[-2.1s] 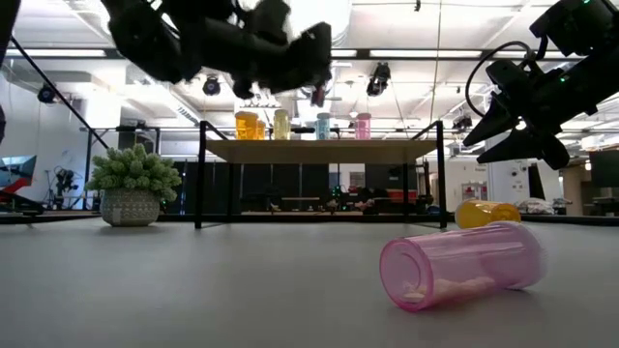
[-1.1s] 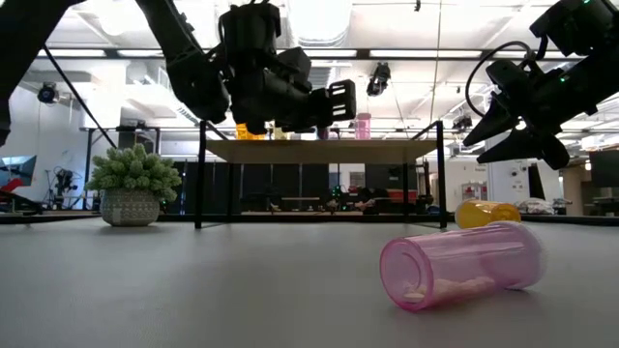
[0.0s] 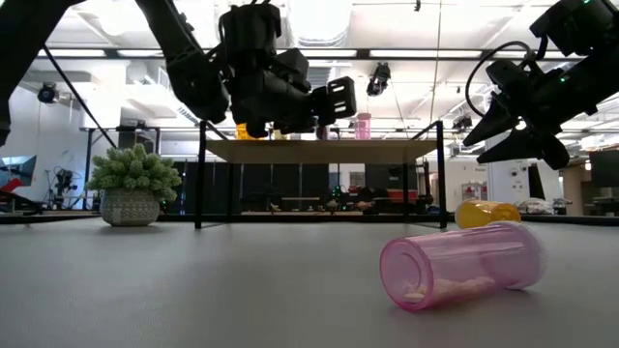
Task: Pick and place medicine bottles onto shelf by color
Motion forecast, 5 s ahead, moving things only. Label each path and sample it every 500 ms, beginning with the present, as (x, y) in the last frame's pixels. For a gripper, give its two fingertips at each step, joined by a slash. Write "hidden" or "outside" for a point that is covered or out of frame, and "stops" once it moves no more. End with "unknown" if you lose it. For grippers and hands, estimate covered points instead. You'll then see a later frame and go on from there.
robot's left gripper: (316, 120)/(330, 117) (316, 113)/(330, 110) (314, 115)/(328, 112) (313, 114)/(329, 110) (314, 99)/(332, 94) (314, 24)/(332, 14) outside outside outside outside outside
robot's right gripper: (464, 145)/(476, 160) (464, 145)/(476, 160) (464, 145)/(476, 160) (464, 145)/(476, 160) (464, 145)/(476, 160) (464, 145)/(476, 160) (464, 145)/(476, 160) (463, 144)/(475, 158) (451, 119)/(463, 144) (442, 98)/(450, 123) (447, 85)/(453, 115)

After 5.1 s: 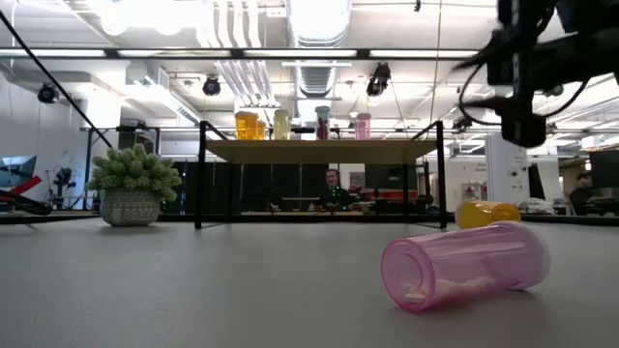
pink medicine bottle: (464, 266) (464, 266) (464, 266) (464, 266) (468, 267) (477, 271) (461, 233) (442, 207) (429, 215) (429, 214) (424, 231)
robot's left gripper: outside outside outside outside outside outside (163, 2)/outside (168, 6)/outside (175, 10)/outside (183, 6)/outside (184, 6)/outside
robot's right gripper: (451, 74)/(454, 106) outside/(487, 12) outside/(485, 48) outside/(504, 40) (551, 135)/(459, 169) (528, 301)/(442, 290) (518, 265)/(483, 261) (433, 223)/(426, 220) (427, 224)/(420, 222) (432, 225)/(417, 222) (396, 188)/(390, 192)

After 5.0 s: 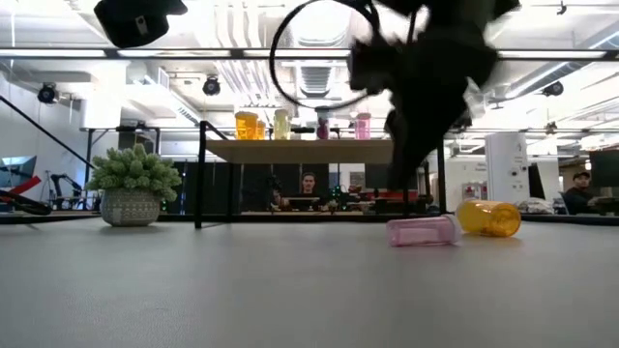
robot's left gripper: (184, 6)/outside (202, 20)/outside (242, 45)/(252, 19) (252, 61)/(260, 44) (248, 68)/(243, 52) (233, 81)/(228, 67) (223, 98)/(216, 85) (224, 98)/(216, 86) (225, 97)/(217, 85) stops
robot's right gripper: (396, 188)/(390, 192) (410, 97)/(435, 120) (512, 135)/(535, 136) (494, 165)/(534, 177) (422, 203)/(472, 218) (392, 184)/(431, 192) (389, 185)/(428, 192) (411, 200)/(453, 205) (417, 209)/(458, 214) (420, 232)/(460, 239) (409, 221)/(450, 230)

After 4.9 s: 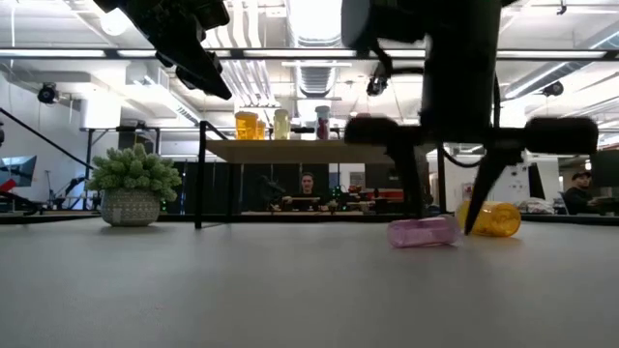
pink medicine bottle: (424, 232) (389, 234) (400, 234) (409, 211) (419, 126) (423, 58) (415, 51) (405, 49) (396, 52) (386, 77) (375, 101)
robot's left gripper: (228, 95)/(220, 83) (227, 96)/(219, 84) (227, 96)/(220, 85) (227, 97)/(220, 84) (228, 96)/(224, 82) (249, 75)/(249, 57) (279, 27)/(280, 5) (284, 12)/outside (283, 19)/(283, 2) (283, 28)/(285, 13) (283, 29)/(285, 13)
robot's right gripper: (424, 228)/(465, 235) (382, 252)/(424, 263) (389, 247)/(423, 250) (398, 234)/(422, 234) (397, 131)/(414, 133) (409, 55)/(421, 60) (439, 80)/(450, 83) (392, 51)/(399, 59) (391, 41)/(396, 48) (373, 86)/(382, 88) (359, 105)/(368, 108)

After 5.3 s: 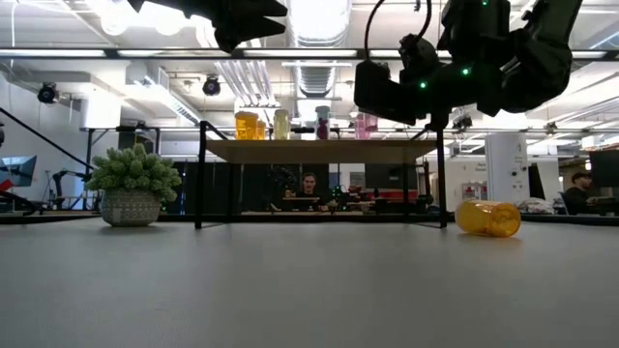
robot's left gripper: (283, 29)/(285, 14) (283, 29)/(285, 14) (283, 30)/(285, 15) (283, 31)/(284, 16) (283, 32)/(284, 17) (281, 37)/(283, 22) (281, 36)/(283, 22) (281, 36)/(283, 22) (281, 36)/(283, 22) (281, 40)/(282, 26) (279, 48)/(281, 34)
robot's right gripper: (361, 108)/(371, 111) (362, 120)/(372, 123) (359, 120)/(370, 123) (358, 120)/(372, 124) (354, 116)/(373, 123) (350, 112)/(374, 120) (357, 110)/(382, 119) (370, 109)/(394, 118) (369, 123)/(394, 129) (369, 117)/(394, 121) (361, 102)/(385, 111)

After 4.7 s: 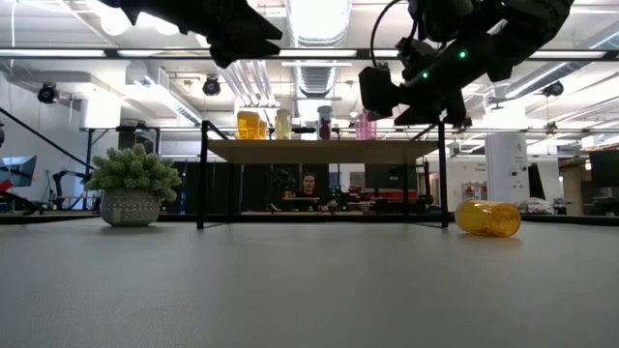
orange medicine bottle: (487, 218) (487, 218) (487, 218) (487, 218) (489, 218) (491, 218) (493, 218) (490, 213) (486, 208) (428, 111) hidden
robot's left gripper: (279, 49)/(280, 36) (279, 48)/(281, 34) (277, 36)/(279, 19) (266, 15)/outside (262, 13)/outside (262, 18)/outside (262, 18)/outside (262, 18)/outside (262, 18)/outside (264, 19)/outside outside
robot's right gripper: (369, 117)/(394, 122) (369, 100)/(395, 109) (470, 116)/(504, 119) (491, 143)/(527, 151) (473, 173)/(515, 182) (466, 182)/(508, 191) (476, 221)/(520, 223) (489, 231)/(523, 231) (485, 225)/(511, 226) (416, 131)/(435, 143) outside/(380, 9)

